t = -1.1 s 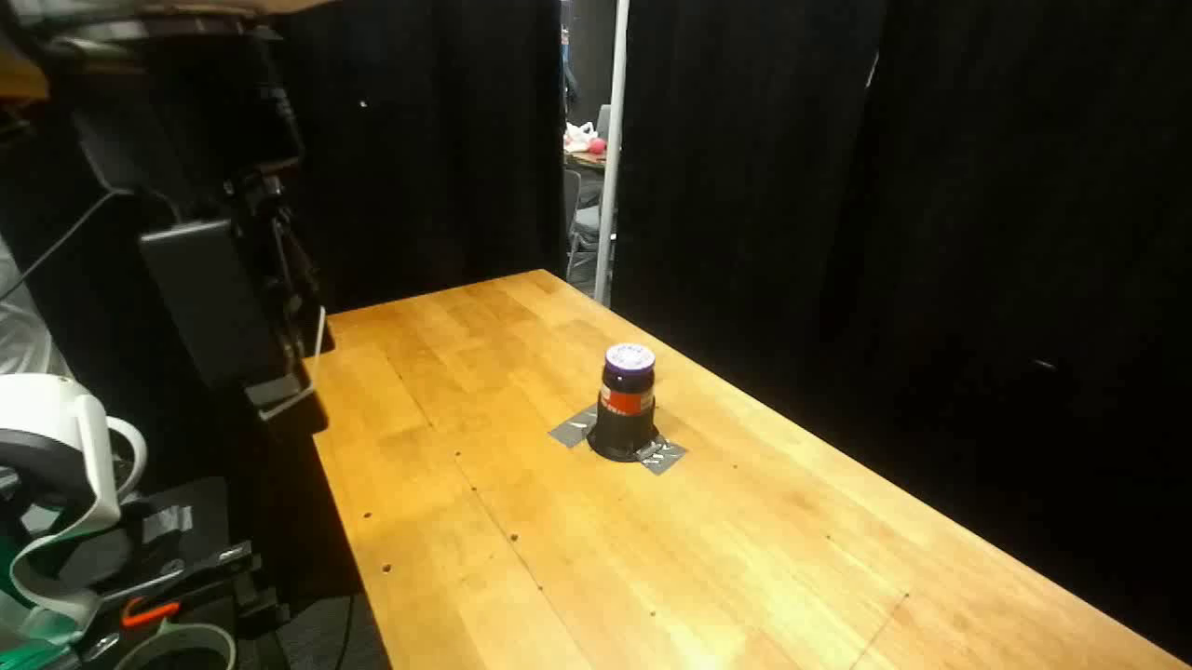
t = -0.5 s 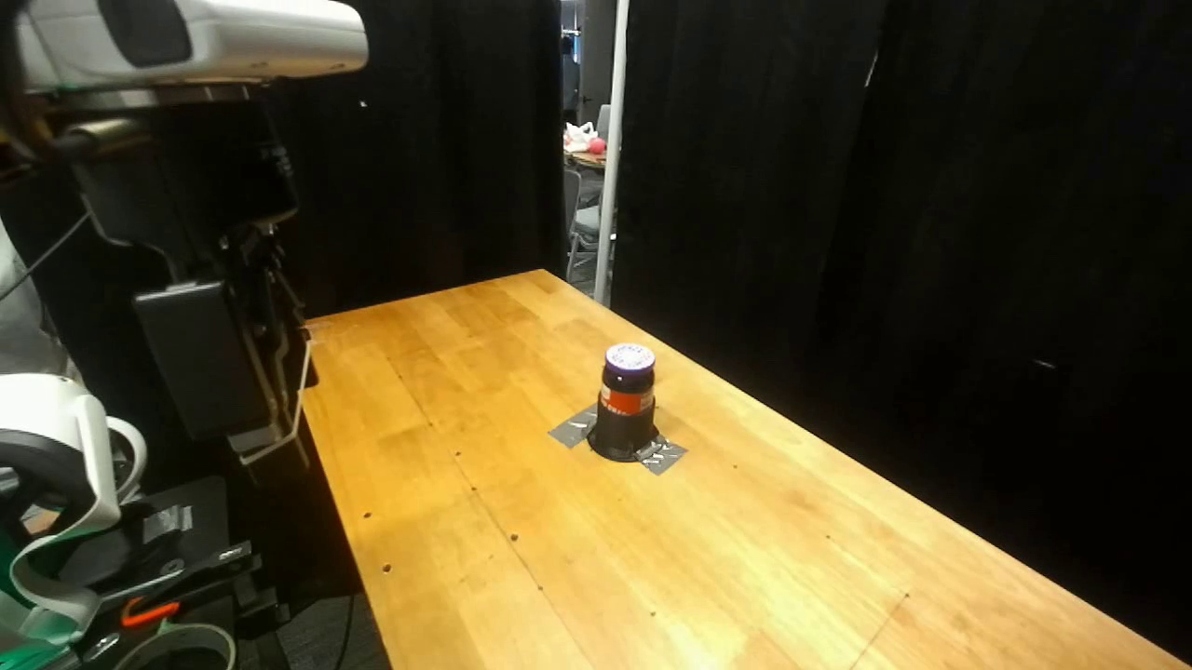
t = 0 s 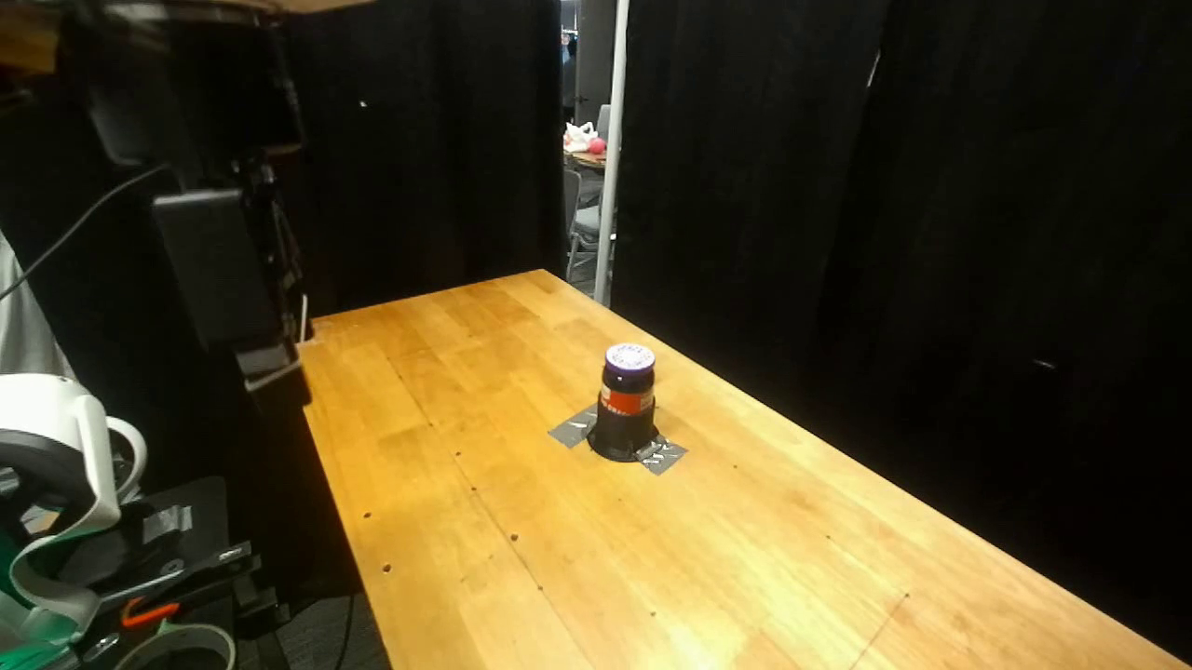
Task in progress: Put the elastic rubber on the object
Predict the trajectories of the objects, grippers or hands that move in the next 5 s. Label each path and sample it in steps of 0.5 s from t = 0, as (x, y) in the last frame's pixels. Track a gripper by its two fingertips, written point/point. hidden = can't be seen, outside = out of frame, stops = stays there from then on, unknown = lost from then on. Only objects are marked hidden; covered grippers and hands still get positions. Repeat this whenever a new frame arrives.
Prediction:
thin beige rubber band: (279, 350) (402, 219) (521, 236) (606, 289) (641, 323) (649, 345) (641, 354) (646, 360) (642, 365) (624, 368) (608, 377)
gripper: (291, 414)/(299, 349) (428, 251)/(388, 242) (553, 257)/(507, 249) (639, 318)/(599, 301) (673, 369)/(636, 348) (667, 382)/(634, 356) (656, 387)/(626, 359) (663, 393)/(633, 365) (659, 399)/(628, 371) (640, 394)/(608, 367) (612, 411)/(585, 387)

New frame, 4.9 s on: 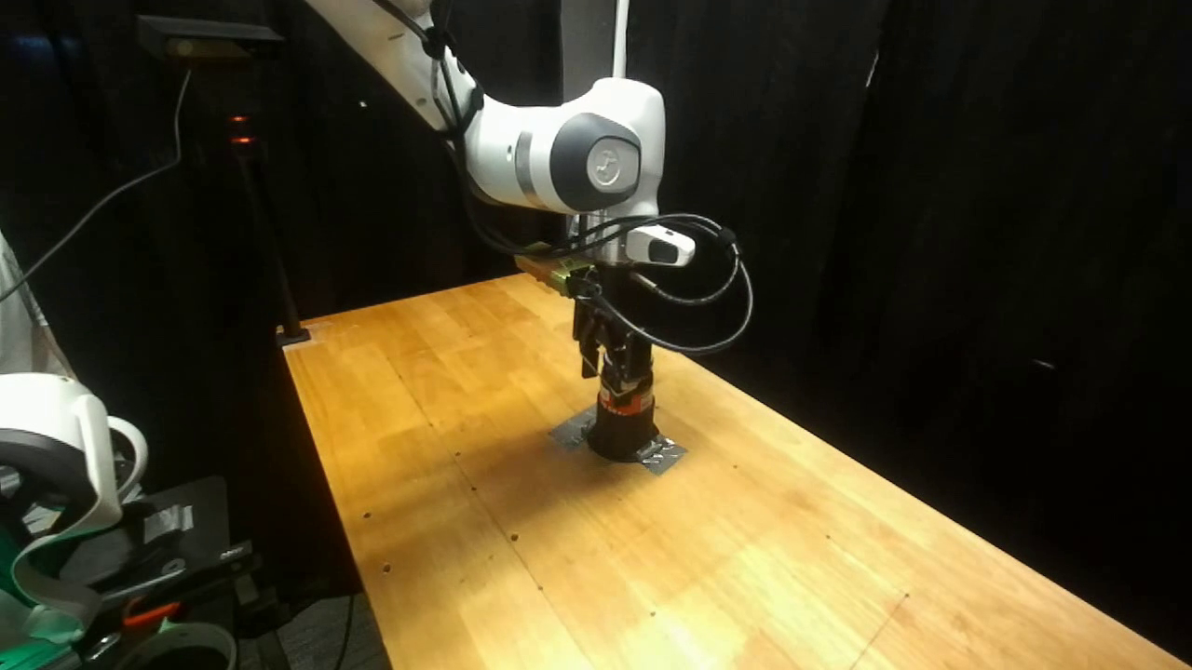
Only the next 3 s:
gripper: (622, 404)/(590, 377) (593, 416)/(581, 404) (596, 405)/(595, 404) (609, 402)/(606, 398) (618, 388)/(615, 384) (595, 376)/(592, 373) (596, 359)/(592, 354)

